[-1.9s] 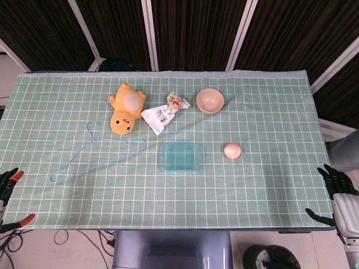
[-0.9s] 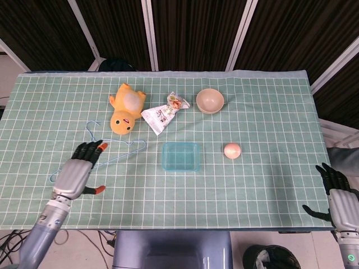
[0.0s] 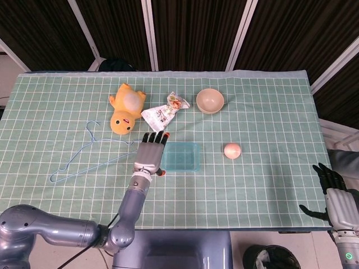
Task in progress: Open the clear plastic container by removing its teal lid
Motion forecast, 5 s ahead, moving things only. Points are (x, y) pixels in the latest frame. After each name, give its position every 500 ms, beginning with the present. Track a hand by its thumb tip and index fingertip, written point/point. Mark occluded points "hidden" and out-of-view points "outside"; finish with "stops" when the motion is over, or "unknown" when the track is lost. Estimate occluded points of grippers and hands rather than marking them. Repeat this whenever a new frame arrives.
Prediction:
teal plastic lid: (181, 156) (181, 156) (183, 156) (184, 157) (181, 164) (183, 173) (186, 178) stops
clear plastic container: (181, 157) (181, 157) (183, 156) (184, 158) (181, 165) (183, 173) (186, 179) stops
left robot hand: (164, 173)/(168, 133) (174, 174)/(178, 137) (182, 175)/(186, 139) (179, 175)/(188, 141) (171, 180)/(188, 148) (172, 187)/(191, 157) (175, 191)/(195, 162) (176, 193)/(196, 164) stops
right robot hand: (300, 206)/(313, 165) (300, 205)/(314, 165) (300, 205)/(313, 165) (299, 206)/(312, 165) (288, 207)/(298, 166) (261, 207)/(266, 166) (230, 208)/(232, 168) (211, 206)/(216, 167) (203, 202)/(208, 164) (197, 201)/(204, 163) (197, 198)/(205, 161)

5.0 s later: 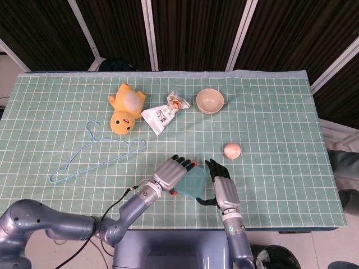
right robot hand: (197, 198)/(205, 161) (198, 198)/(207, 161) (198, 199)/(207, 162) (197, 200)/(207, 162) (197, 200)/(208, 162) (195, 198)/(209, 161) (194, 195)/(209, 158) (195, 197)/(209, 159) (192, 195)/(206, 157) (193, 192)/(207, 154) (196, 187)/(205, 161)

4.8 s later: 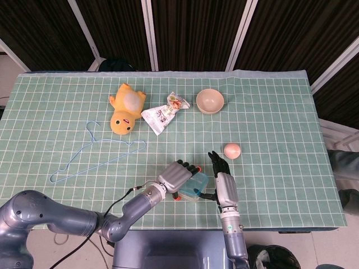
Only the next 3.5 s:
teal plastic lid: (190, 182) (192, 175) (195, 174) (195, 174) (198, 167) (203, 157) (224, 152) (235, 154)
left robot hand: (179, 198)/(200, 168) (180, 193)/(201, 162) (178, 194)/(199, 160) (174, 187)/(196, 154) (168, 183)/(188, 148) (159, 178)/(178, 141) (146, 175)/(162, 136) (134, 174)/(146, 132)
right robot hand: (195, 189)/(209, 152) (199, 184)/(200, 173) (206, 184)/(204, 178) (208, 170)/(205, 165) (213, 163)/(209, 159) (218, 154)/(214, 150) (237, 148)/(232, 144) (233, 158)/(243, 132)

